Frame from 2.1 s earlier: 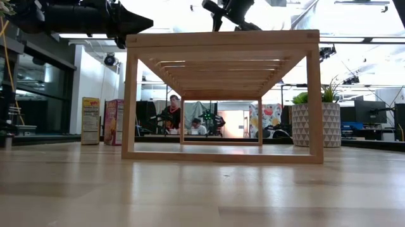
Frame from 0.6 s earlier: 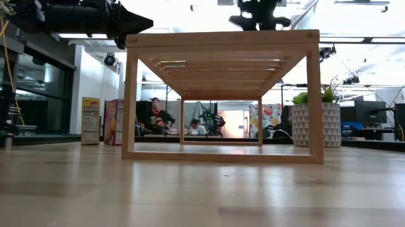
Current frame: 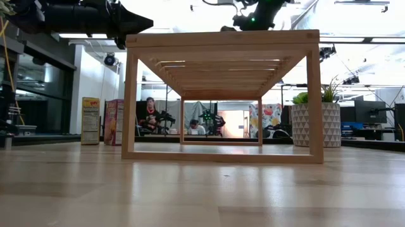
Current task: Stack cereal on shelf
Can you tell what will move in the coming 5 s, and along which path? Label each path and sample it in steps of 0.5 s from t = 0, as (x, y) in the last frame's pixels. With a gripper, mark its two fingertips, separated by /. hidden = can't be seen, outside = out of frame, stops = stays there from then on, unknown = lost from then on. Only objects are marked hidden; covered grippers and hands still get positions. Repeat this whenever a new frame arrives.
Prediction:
robot's right gripper: (236, 64)/(236, 64) (228, 66)/(228, 66) (227, 65)/(227, 65) (228, 64)/(228, 64) (226, 62)/(226, 62) (262, 54)/(262, 54) (326, 50)/(326, 50) outside outside (404, 60)/outside outside

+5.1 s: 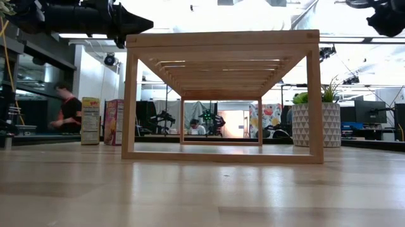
robot's left gripper: (153, 24)/(153, 24) (153, 24)/(153, 24) (153, 22)/(153, 22) (153, 22)/(153, 22) (153, 22)/(153, 22) (153, 22)/(153, 22) (153, 22)/(153, 22) (153, 20)/(153, 19) (153, 20)/(153, 20) (153, 17)/(153, 17) (151, 10)/(151, 10)

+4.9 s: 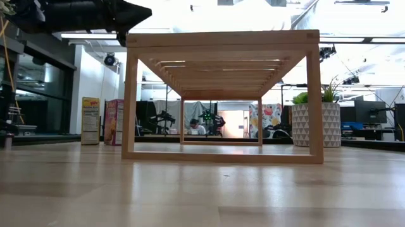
robot's left gripper: (152, 12)/(152, 12) (151, 3)/(151, 3) (152, 14)/(152, 13) outside outside outside stops
robot's right gripper: outside (293, 2)/(308, 10) (289, 12)/(307, 24) outside outside outside outside outside outside outside outside

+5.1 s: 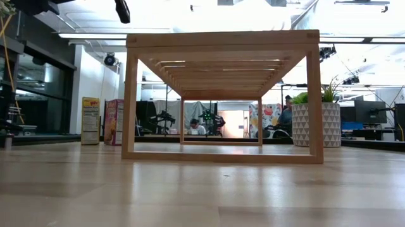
pale yellow cereal box: hidden (235, 1) (234, 12) (231, 32) (230, 41) (230, 43) (230, 45) (230, 45) (226, 45) (220, 43) (218, 43)
robot's right gripper: outside outside (244, 22)/(251, 26) (237, 33)/(245, 37) (229, 31)/(243, 38) (222, 19)/(235, 28) (254, 4)/(265, 12) (261, 46)/(261, 46) (245, 67)/(245, 67) (230, 59)/(230, 59) (227, 54)/(227, 54)

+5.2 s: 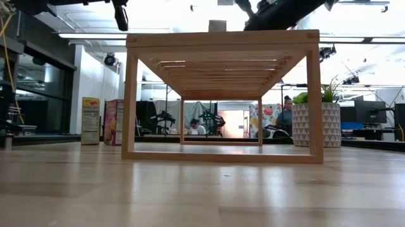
yellow cereal box: (90, 121) (90, 121) (90, 121) (90, 121) (90, 121) (89, 109) (100, 68) (133, 33) (176, 38) stops
robot's left gripper: outside (126, 47)/(133, 39) (80, 85)/(101, 83) (80, 98)/(103, 94) (79, 107)/(102, 105) (84, 106)/(97, 105) (85, 49)/(94, 46) (137, 19)/(143, 13) (169, 29)/(176, 23) (174, 36)/(184, 30) (173, 35)/(186, 26)
robot's right gripper: (231, 53)/(231, 53) (255, 34)/(255, 34) (255, 41)/(255, 41) stops

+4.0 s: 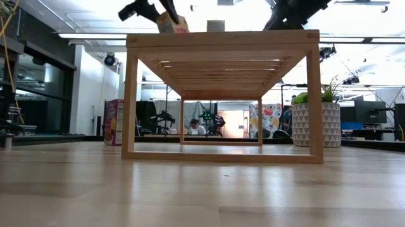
yellow cereal box: (176, 38) (175, 38) (175, 38) (174, 38) (174, 38) (173, 38) (175, 38) (180, 37) (188, 36) (187, 36) (184, 36)
robot's left gripper: (169, 29)/(176, 23) (174, 36)/(184, 30) (173, 35)/(186, 26) (177, 28)/(190, 18) (178, 20)/(189, 10) outside (145, 40)/(145, 40) (168, 49)/(168, 49) (178, 48)/(178, 48) (163, 41)/(163, 41) (183, 17)/(183, 17)

